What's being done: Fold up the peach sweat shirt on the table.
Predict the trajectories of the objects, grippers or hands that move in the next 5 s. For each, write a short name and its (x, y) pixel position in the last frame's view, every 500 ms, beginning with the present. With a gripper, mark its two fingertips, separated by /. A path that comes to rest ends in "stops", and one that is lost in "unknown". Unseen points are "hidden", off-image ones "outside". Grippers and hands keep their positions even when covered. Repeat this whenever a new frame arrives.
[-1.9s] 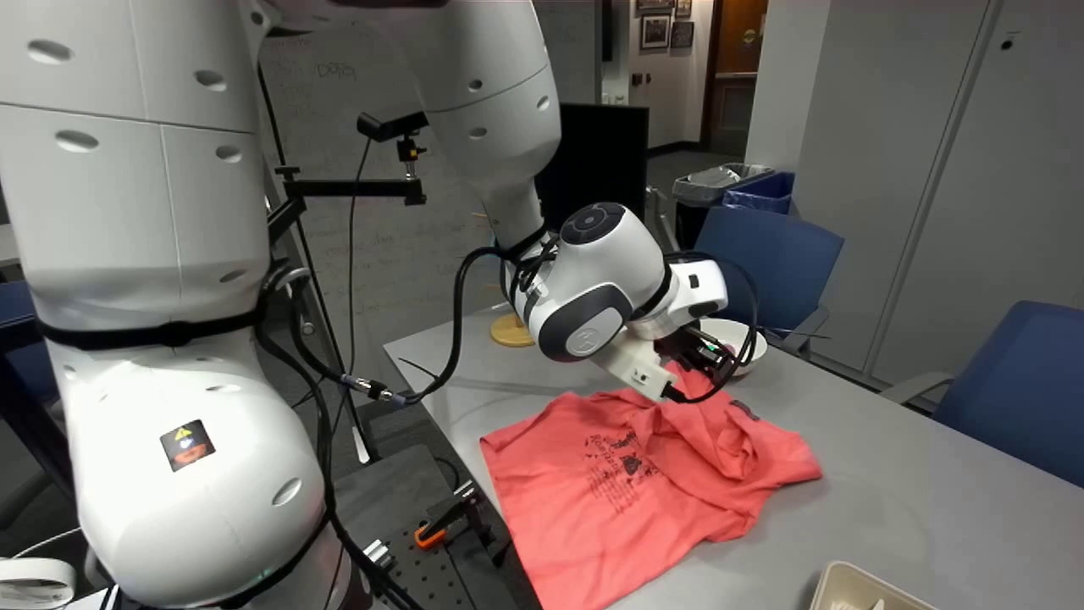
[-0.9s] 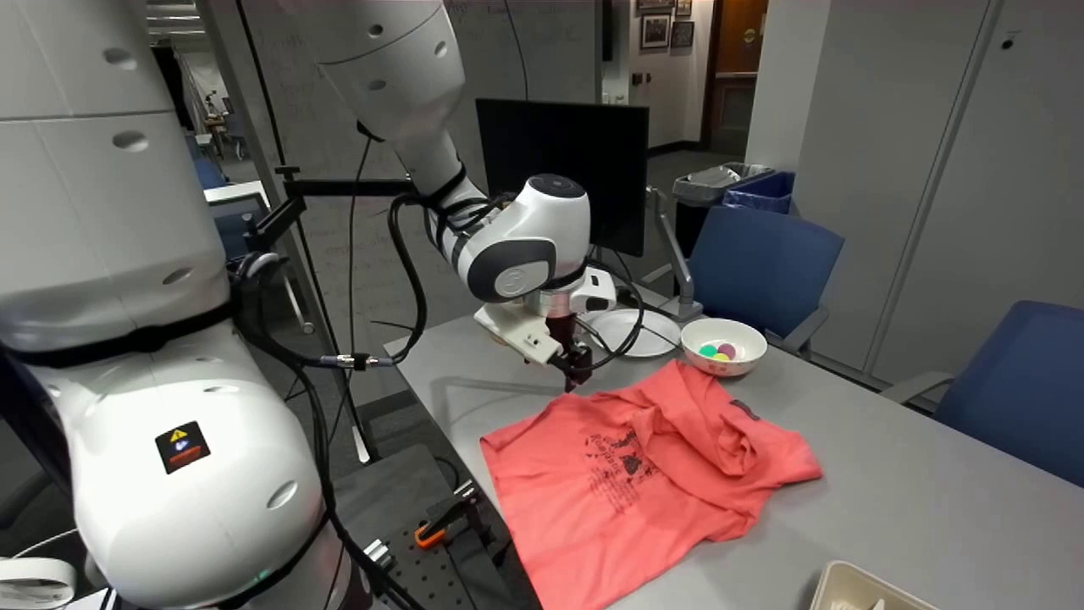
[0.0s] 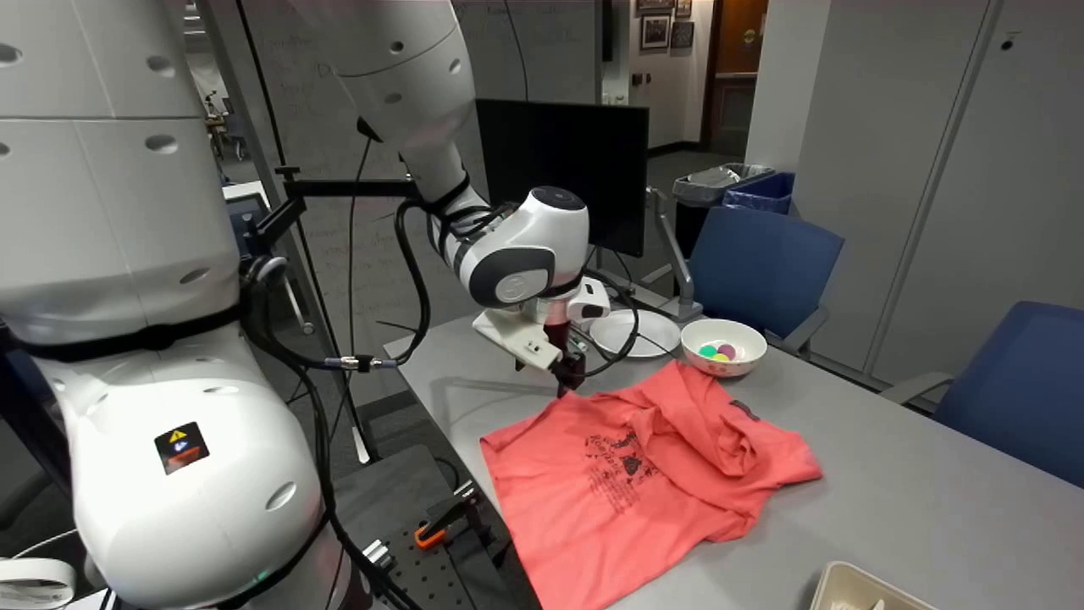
peach sweatshirt: (637, 476) (637, 476) (637, 476) (637, 476) (637, 476) (637, 476) (639, 476) (654, 471) (671, 457) (677, 446) (680, 449)
gripper: (560, 393)/(522, 368) (548, 404)/(507, 385) (524, 410)/(484, 393) (526, 425)/(485, 411) (519, 438)/(483, 426) (505, 437)/(492, 433) (498, 441)/(496, 440) (568, 372)/(566, 372) (624, 341)/(621, 341) (669, 330)/(667, 330) (664, 337)/(641, 339)

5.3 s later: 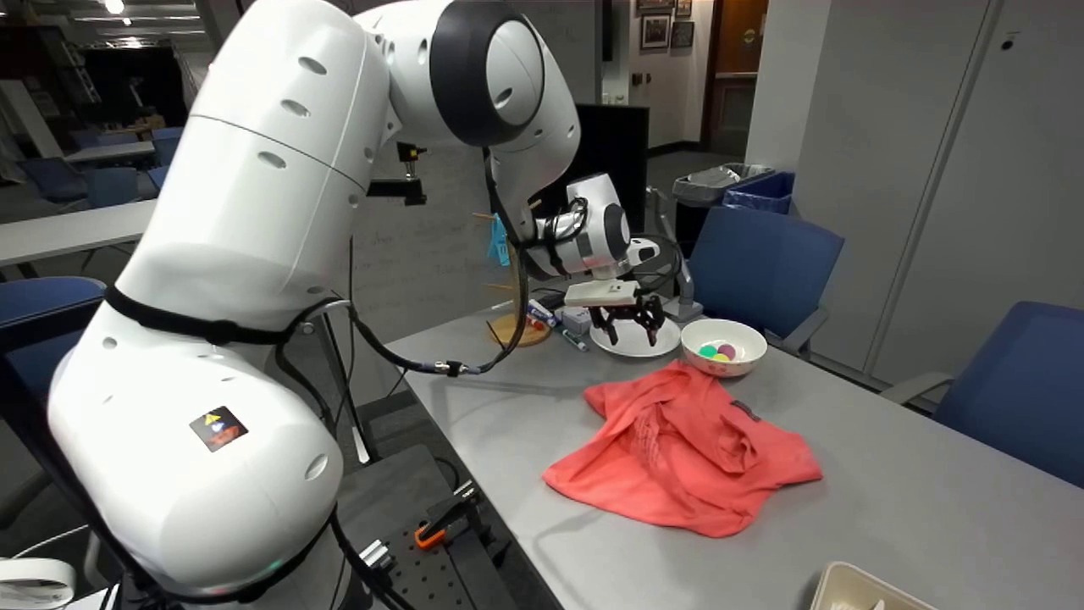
peach sweatshirt: (681, 451) (681, 451) (681, 451) (681, 451) (681, 451) (681, 451) (681, 451) (691, 449) (696, 440) (699, 429) (700, 429)
gripper: (653, 342)/(618, 342) (633, 361)/(592, 358) (617, 411)/(573, 399) (590, 448)/(547, 429) (584, 463)/(541, 445) (580, 473)/(544, 460) (568, 471)/(558, 468) (583, 444)/(582, 444) (655, 354)/(654, 354) (700, 329)/(699, 329) (700, 330)/(699, 330)

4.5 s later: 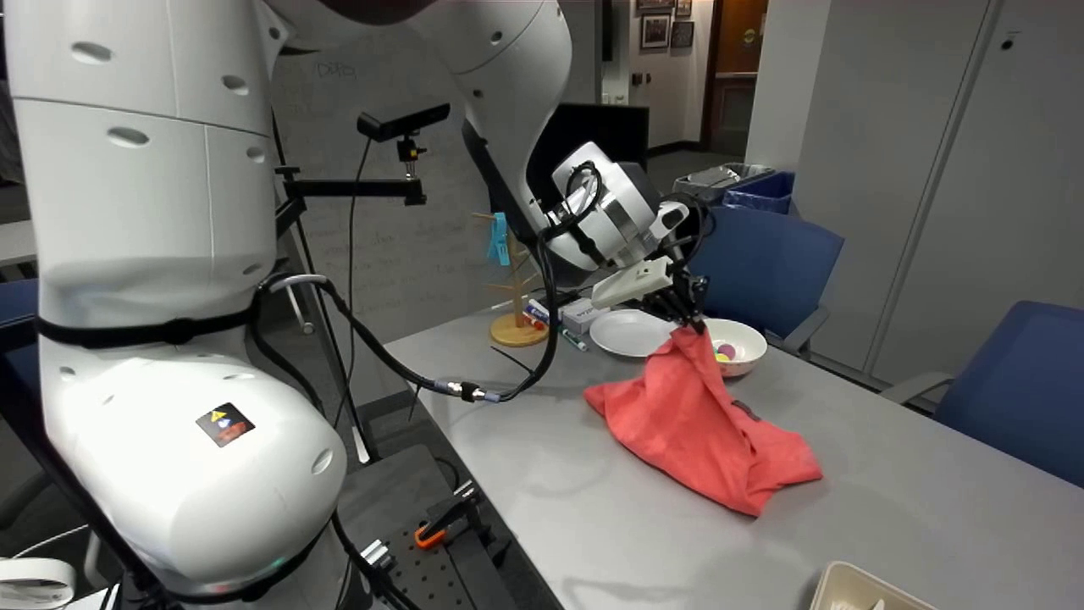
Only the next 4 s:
gripper: (700, 330)/(699, 330) (700, 330)/(699, 330) (743, 337)/(742, 337) (775, 351)/(770, 352) (786, 342)/(754, 347) (784, 318)/(741, 324) (739, 286)/(701, 284) (669, 284)/(641, 271) (620, 296)/(597, 278)

